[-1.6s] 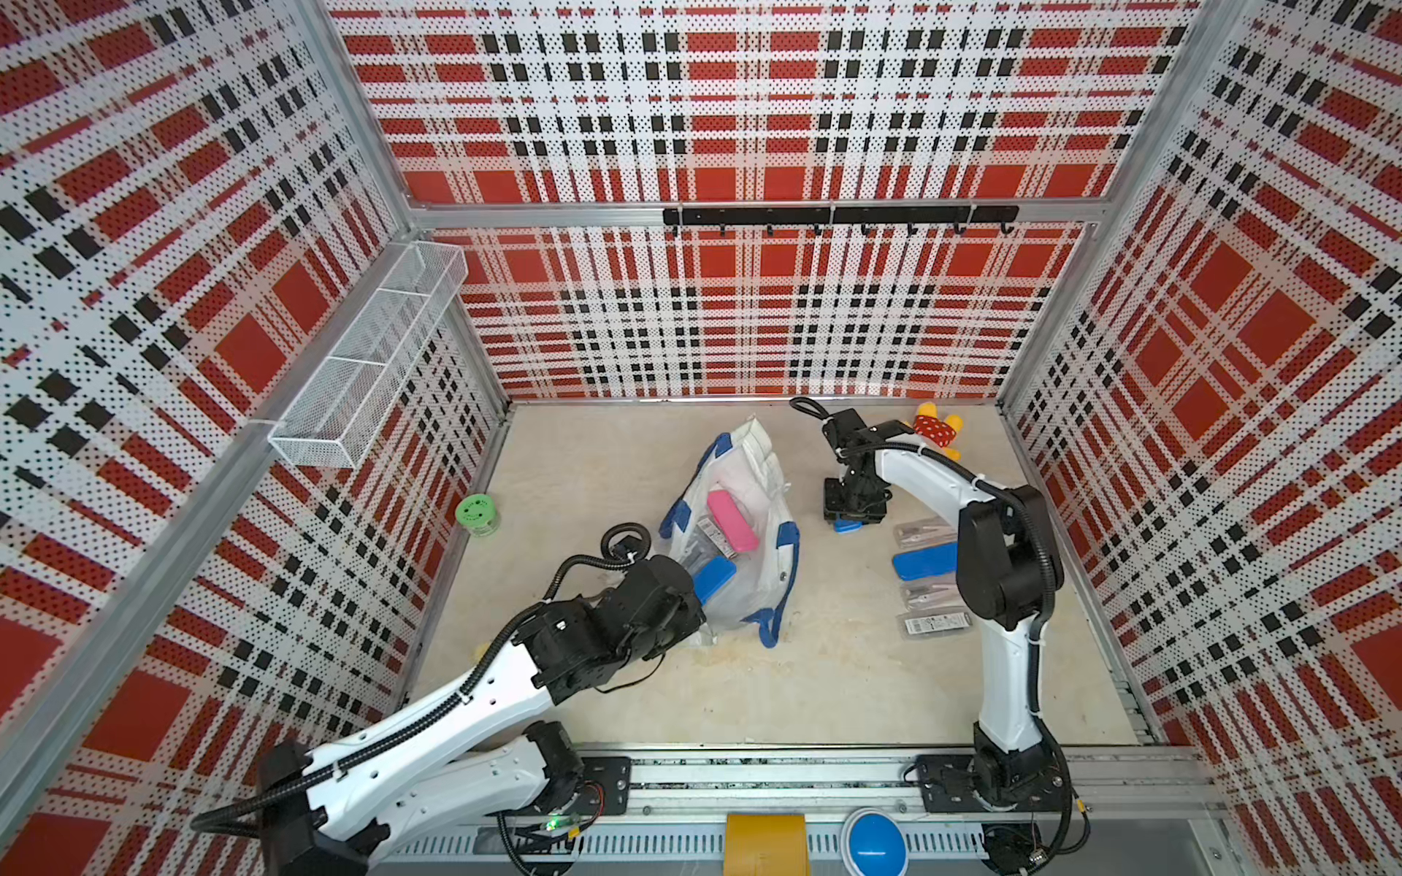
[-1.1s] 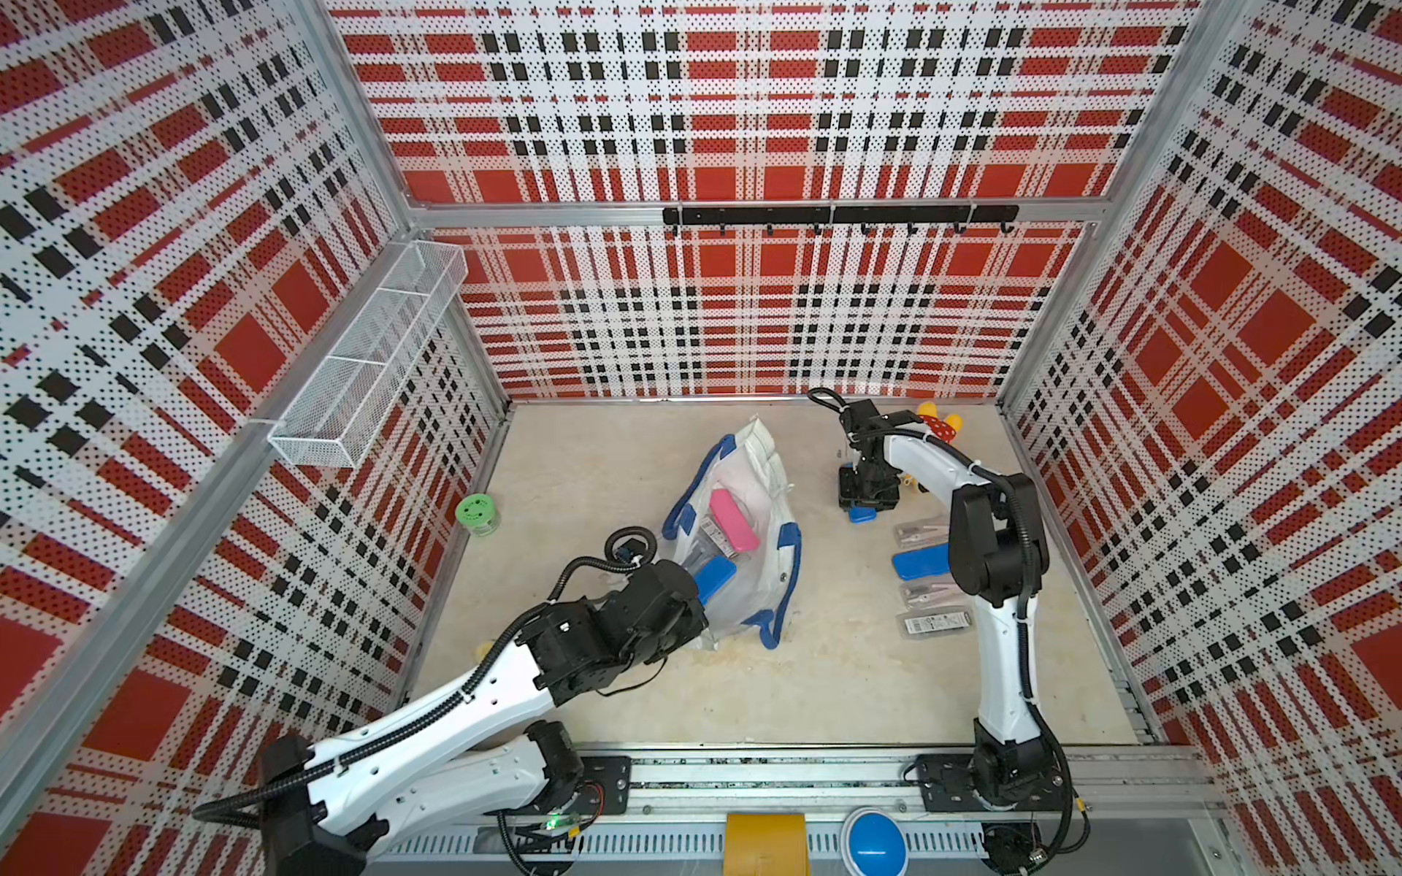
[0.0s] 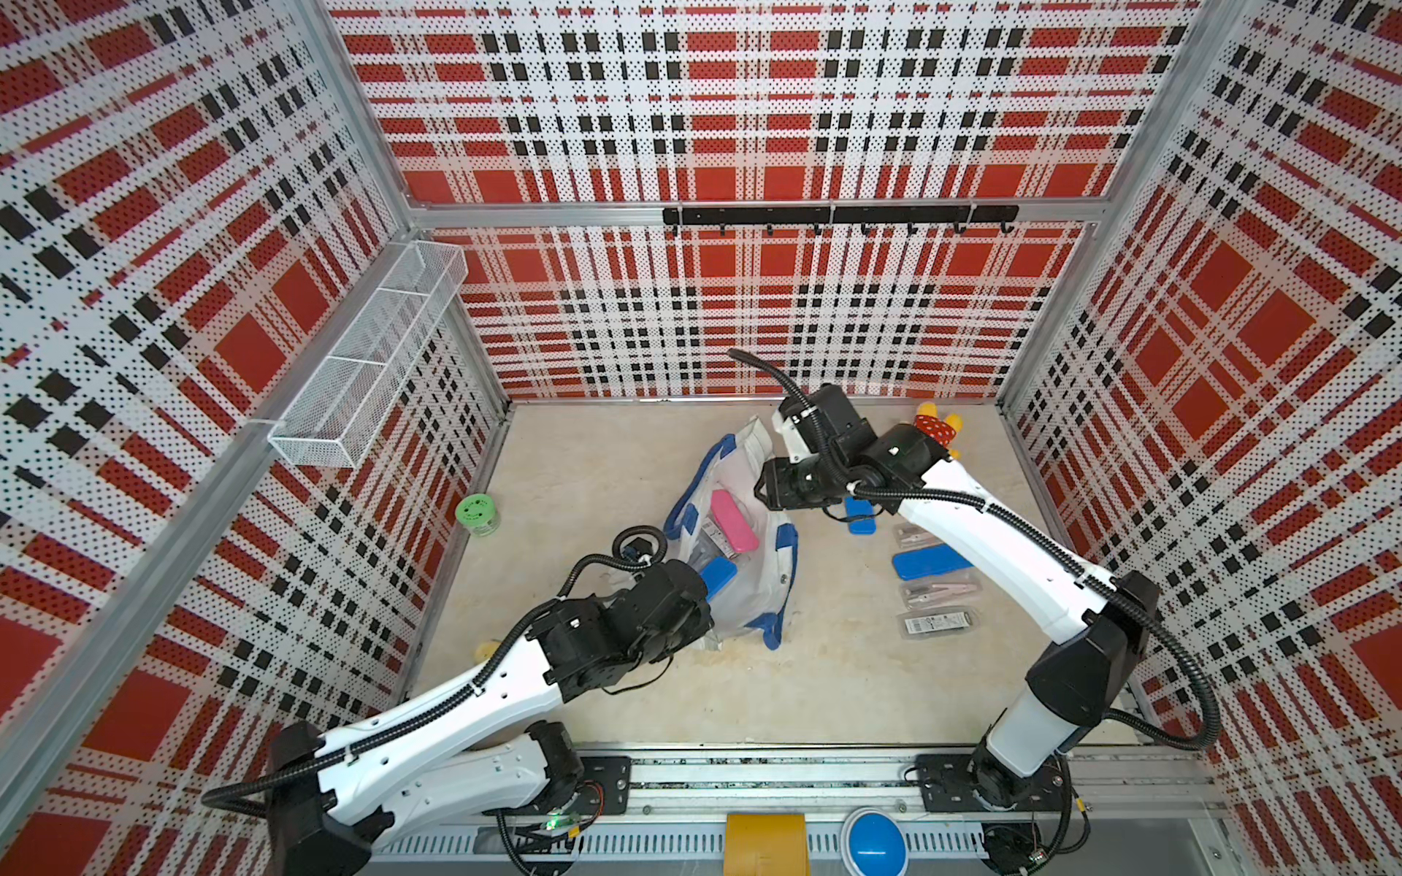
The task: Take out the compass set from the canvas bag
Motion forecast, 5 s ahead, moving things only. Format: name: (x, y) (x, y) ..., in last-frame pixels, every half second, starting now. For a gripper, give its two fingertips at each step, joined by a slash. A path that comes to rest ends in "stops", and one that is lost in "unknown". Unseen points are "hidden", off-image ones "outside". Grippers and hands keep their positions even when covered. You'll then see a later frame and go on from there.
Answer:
robot's left gripper: (702, 609)/(704, 608) (703, 607)/(705, 606) (705, 606)/(706, 605) (710, 602)/(712, 601) (720, 606)/(721, 605) (718, 612)/(720, 611) (722, 623)/(724, 623) (725, 618)/(727, 617) (731, 625)/(733, 624) stops
robot's right gripper: (757, 491)/(782, 490) (727, 531)/(746, 531) (721, 545)/(750, 549) (719, 539)/(757, 545) (722, 547)/(759, 551) (712, 548)/(739, 553) (718, 530)/(753, 536) (721, 533)/(754, 540) (714, 551)/(737, 557) (708, 572)/(740, 579) (710, 591)/(736, 595)

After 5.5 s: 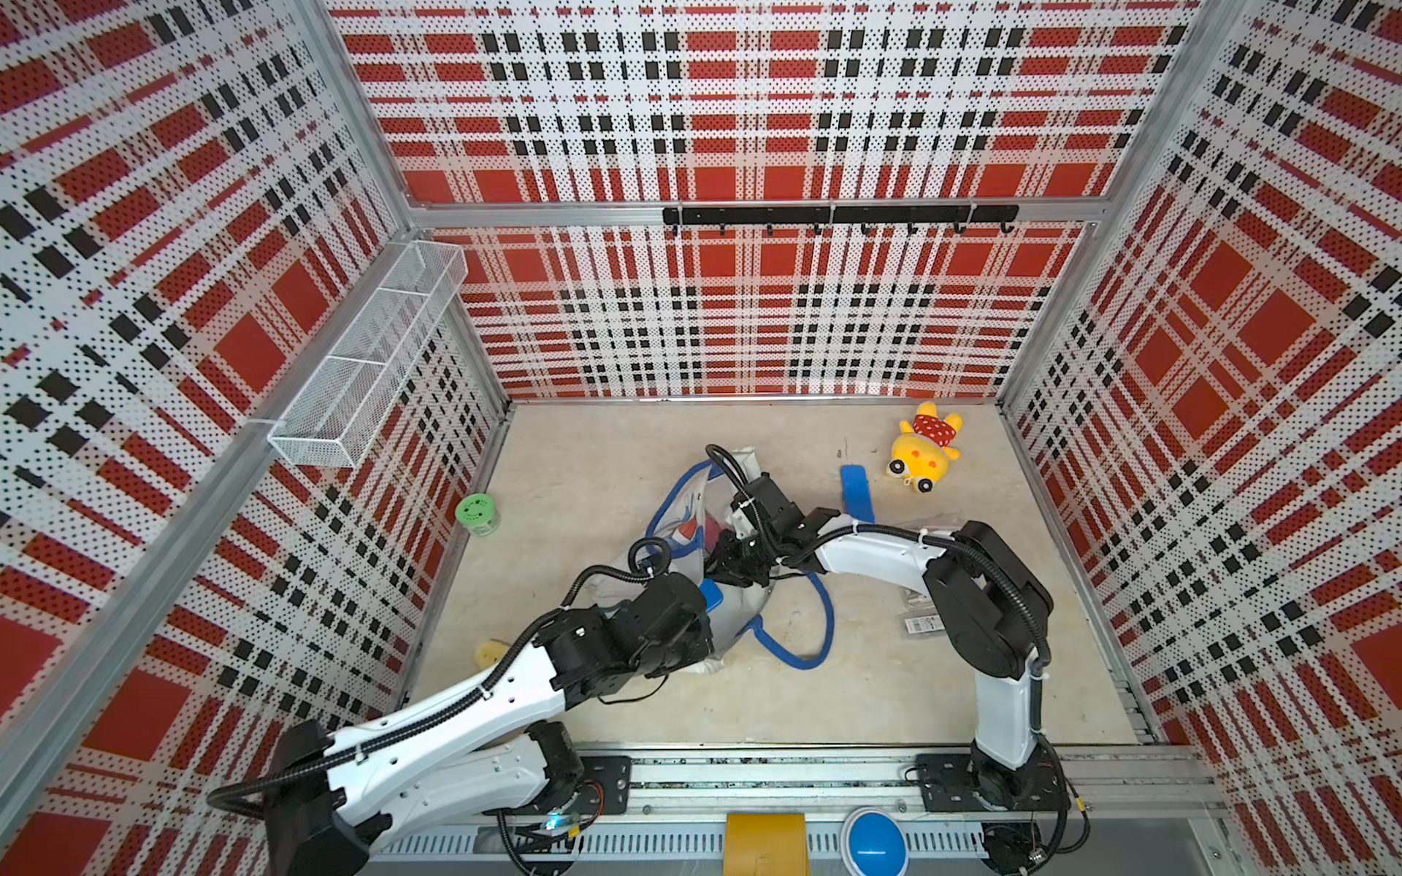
blue case: (703, 602) (694, 609) (696, 612) (694, 611) (694, 611) (694, 610) (692, 601) (693, 589) (730, 544) (837, 484) (839, 518)
robot's left gripper: (707, 635)/(709, 635) (693, 638)/(695, 637) (690, 635)/(692, 634) (690, 637)/(692, 636) (689, 639)/(691, 638) (689, 637)/(691, 636) (687, 638)/(689, 637) (683, 634)/(685, 633) (678, 624)/(680, 623) stops
robot's right gripper: (698, 577)/(707, 581) (683, 582)/(695, 588) (673, 626)/(687, 630) (689, 589)/(723, 591) (682, 596)/(727, 601) (673, 603)/(706, 610) (665, 612)/(679, 617) (672, 603)/(679, 605) (732, 542)/(739, 545) (860, 482)/(866, 487) (841, 524)/(847, 530)

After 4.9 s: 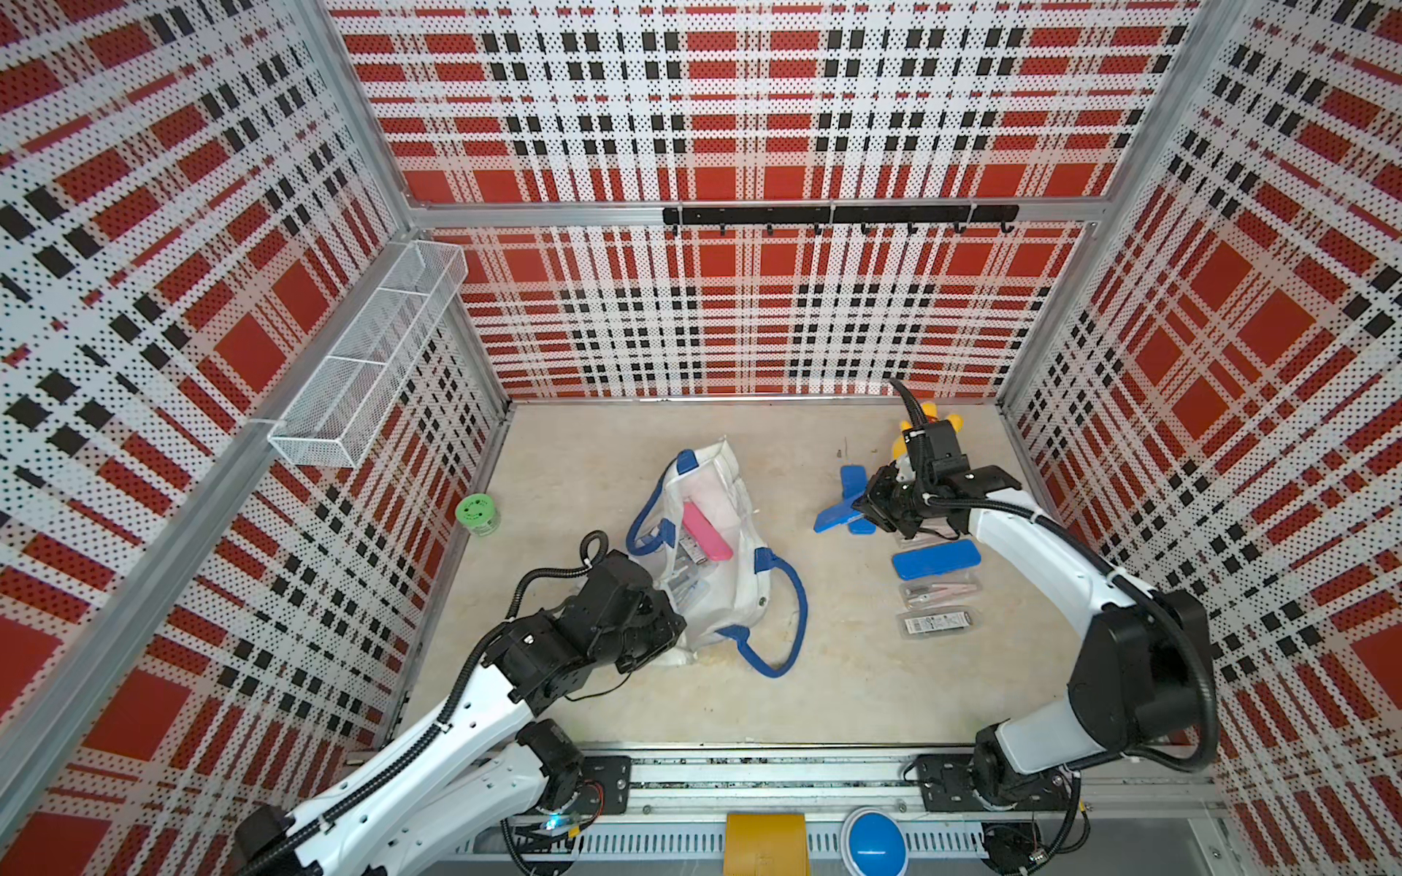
white canvas bag with blue handles: (710, 552) (708, 550) (706, 548) (704, 546) (700, 544) (699, 543) (699, 543) (699, 543) (697, 543) (695, 545) (666, 547)
blue case: (848, 510) (813, 540) (807, 554) (810, 558) (814, 560) (823, 541) (820, 516) (819, 515) hidden hidden (819, 515)
robot's left gripper: (681, 623)/(682, 622) (677, 618)/(679, 617) (674, 613)/(675, 612) (671, 611)/(672, 610) (665, 611)/(667, 609) (661, 611)/(662, 610) (659, 613)/(661, 612) (659, 613)/(661, 612) (659, 612)/(661, 610) (666, 612)/(669, 610) (588, 572)/(631, 551)
robot's right gripper: (852, 506)/(858, 512) (816, 540)/(826, 555) (812, 552)/(846, 570) (796, 558)/(837, 556) (790, 567)/(831, 556) (804, 533)/(831, 532) (804, 505)/(832, 508) (804, 489)/(839, 498) (741, 533)/(775, 544) (743, 565)/(756, 570) (725, 555)/(726, 556)

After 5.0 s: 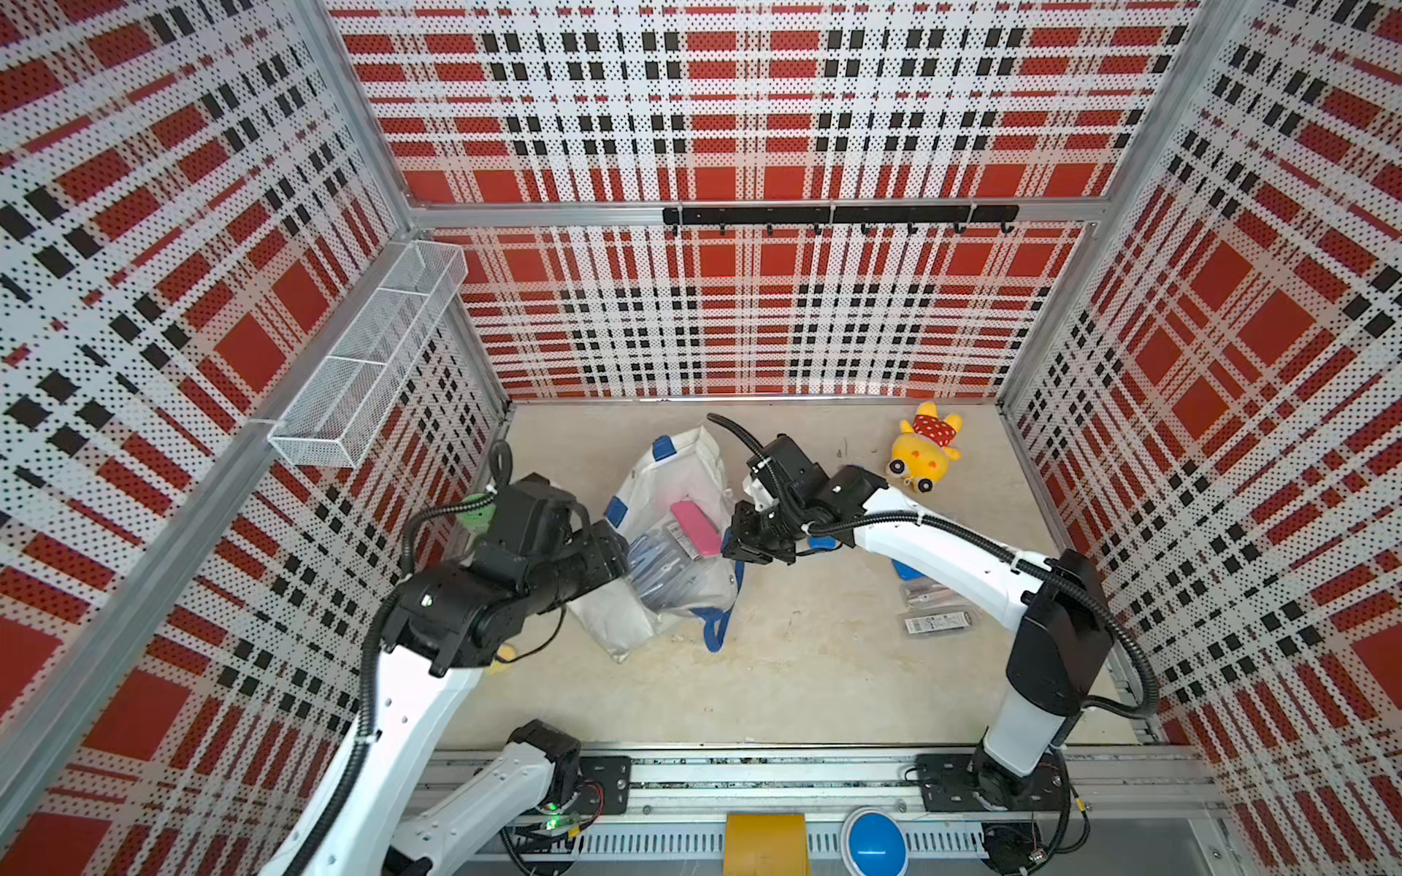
white canvas bag with blue handles: (664, 547) (662, 547) (669, 543) (686, 518) (692, 531) stops
pink case: (697, 528) (697, 528) (700, 521) (715, 487) stops
clear compass set case: (659, 563) (655, 563) (664, 549) (692, 511) (686, 528) (691, 539) (692, 539) (692, 536) (688, 530) stops
robot's left gripper: (583, 566)/(627, 545) (599, 520)/(644, 514) (654, 502)/(659, 502) (690, 459)/(695, 460) (683, 479)/(688, 480) (687, 489)/(692, 489) (682, 487)/(687, 487) (685, 490)/(689, 490) stops
robot's right gripper: (724, 554)/(725, 554) (732, 552)/(733, 552) (735, 544)/(736, 545) (736, 540)/(737, 541) (750, 541)/(760, 544) (750, 511)/(767, 514) (699, 539)/(714, 549) (704, 550)/(726, 572) (693, 543)/(717, 571) (690, 536)/(700, 548) (689, 538)/(702, 554)

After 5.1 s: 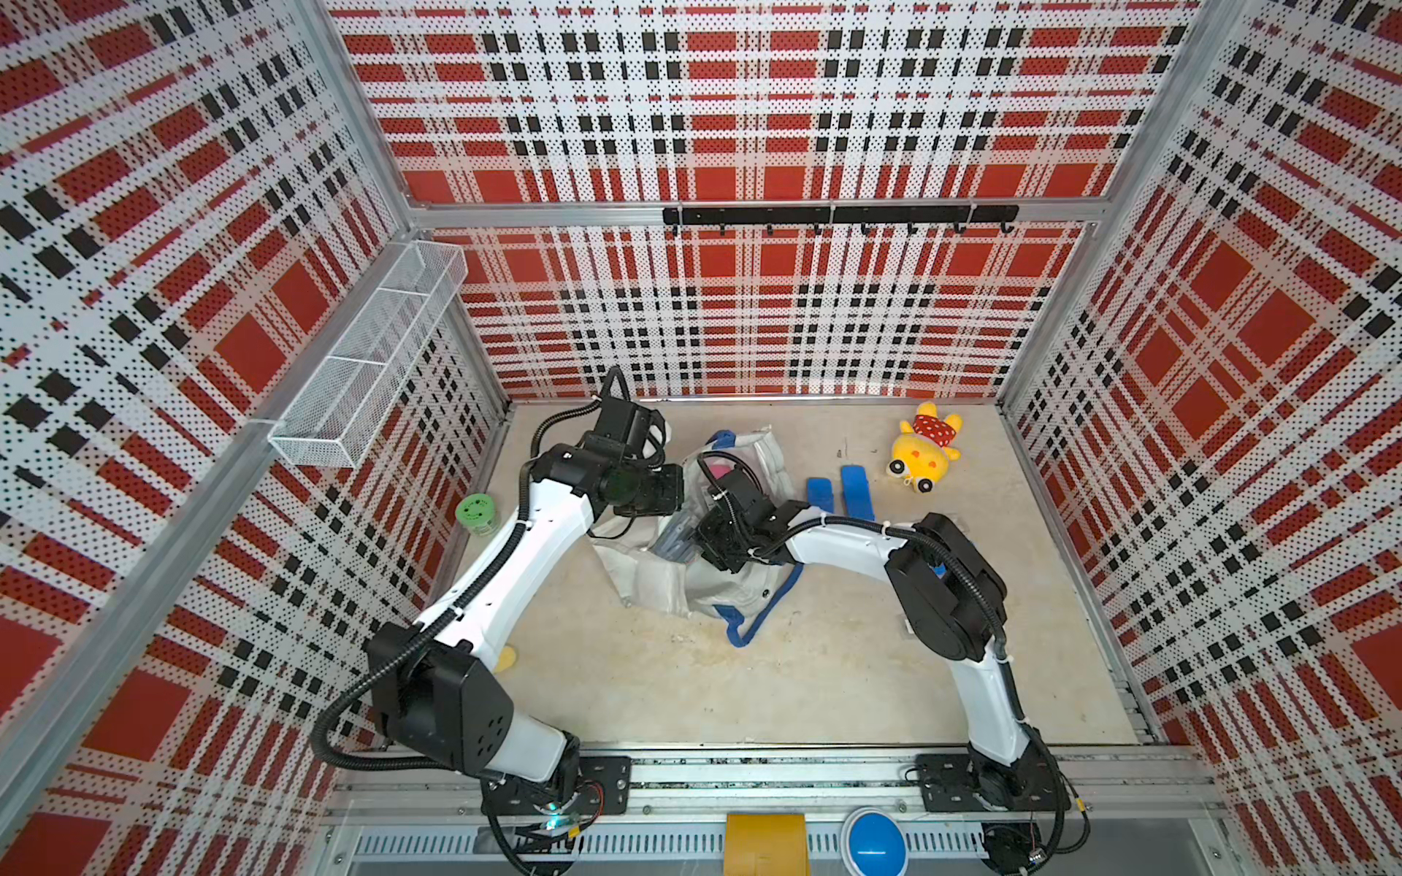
clear compass set case: (681, 532) (683, 534) (697, 530) (789, 522) (856, 575) (874, 599) stops
robot's right gripper: (689, 541)/(701, 554) (693, 553)/(699, 560) (692, 507)/(700, 512) (767, 475)/(775, 478) (851, 561)/(860, 561) (867, 592)/(876, 590) (877, 582)/(886, 581) (861, 570)/(890, 567) (833, 511)/(861, 516) (719, 549)/(748, 549) (710, 552)/(736, 555)

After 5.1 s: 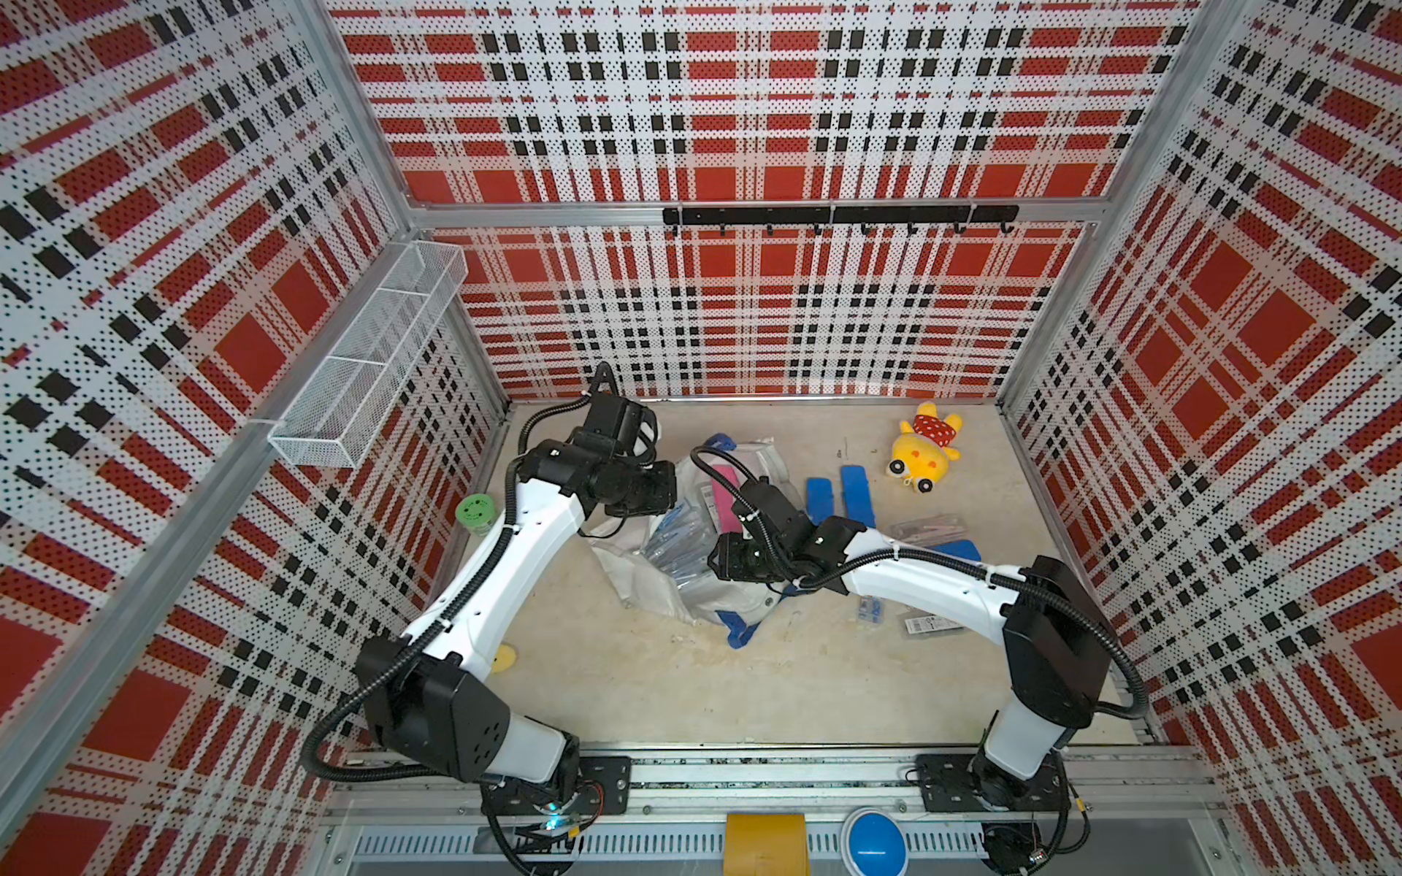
pink case: (727, 504) (725, 502) (715, 498) (707, 500) (699, 502) (708, 492) (728, 484) (775, 487) (817, 539) (817, 578) hidden
robot's right gripper: (710, 559)/(733, 562) (714, 538)/(741, 545) (711, 520)/(747, 526) (704, 507)/(740, 512) (683, 516)/(706, 520) (701, 516)/(723, 523) (725, 510)/(747, 517) (770, 507)/(795, 515) (823, 571)/(850, 580) (811, 612)/(839, 622) (821, 626)/(851, 639)

